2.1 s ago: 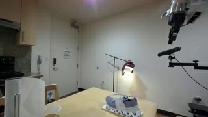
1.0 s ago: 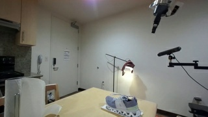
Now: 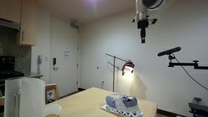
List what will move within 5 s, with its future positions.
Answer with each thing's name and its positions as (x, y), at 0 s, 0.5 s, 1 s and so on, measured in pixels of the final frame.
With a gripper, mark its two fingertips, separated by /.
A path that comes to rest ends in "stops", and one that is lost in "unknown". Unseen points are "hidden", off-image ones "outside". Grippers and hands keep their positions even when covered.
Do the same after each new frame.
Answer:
gripper: (143, 43)/(143, 43) (142, 44)/(143, 43) (135, 52)/(138, 53) (131, 59)/(134, 61) (128, 61)/(132, 63) (126, 63)/(131, 65) (120, 70)/(128, 72) (118, 74)/(127, 76) (114, 76)/(123, 78) (115, 79)/(125, 81) (115, 86)/(126, 87)

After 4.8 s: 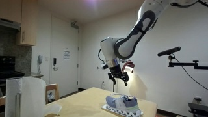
gripper: (115, 84)/(126, 85) (113, 89)/(124, 89) (112, 93)/(122, 92) (109, 94)/(120, 94) (111, 97)/(123, 96) (115, 99)/(127, 98) (117, 98)/(128, 97) (121, 97)/(125, 97) (121, 96)/(121, 96) (119, 96)/(120, 96) (118, 91)/(119, 91)

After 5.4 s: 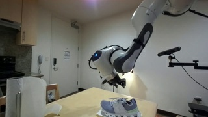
gripper: (117, 87)/(124, 88) (112, 88)/(123, 88) (110, 92)/(121, 89) (110, 93)/(121, 90) (106, 98)/(118, 95) (104, 100)/(116, 99) (105, 101)/(117, 101) (109, 102)/(115, 102) (111, 102)/(112, 102) (110, 102)/(110, 102) (107, 102)/(113, 102)

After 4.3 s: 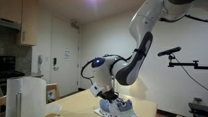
gripper: (111, 102)/(111, 102) (109, 102)/(111, 102) (105, 101)/(114, 101) (103, 99)/(115, 100) (104, 98)/(114, 99) (106, 98)/(112, 99) (103, 97)/(115, 99) (103, 98)/(115, 99) (102, 98)/(114, 100) (102, 99)/(114, 101) (103, 100)/(113, 102)

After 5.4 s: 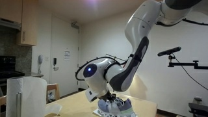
blue running shoe: (116, 109) (114, 109) (110, 110) (106, 110) (111, 108) (114, 107) stops
white paper towel sheet: (114, 114) (113, 113) (108, 115) (105, 116) (110, 113) (113, 112) stops
gripper: (106, 101)/(111, 102) (108, 101)/(108, 101) (105, 101)/(105, 101) (103, 100)/(103, 100) (106, 97)/(107, 97) (111, 96)/(111, 96) (108, 97)/(115, 98) (101, 100)/(114, 99) (99, 101)/(112, 100) (102, 99)/(115, 98) (101, 93)/(113, 94)

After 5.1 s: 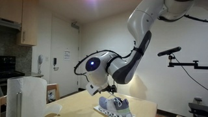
blue running shoe: (115, 108) (115, 108) (115, 108) (115, 108) (115, 108) (115, 108) (115, 108) (114, 108) (114, 108) (112, 108) (110, 108)
white paper towel sheet: (113, 112) (113, 112) (113, 112) (113, 112) (113, 112) (113, 112) (113, 112) (113, 112) (113, 112) (111, 112) (108, 113)
gripper: (101, 93)/(113, 93) (101, 94)/(112, 95) (100, 95)/(112, 96) (96, 95)/(108, 96) (98, 95)/(110, 97) (101, 96)/(112, 98) (102, 97)/(112, 98) (102, 97)/(114, 99) (106, 99)/(112, 100) (109, 99)/(109, 99) (107, 99)/(107, 99)

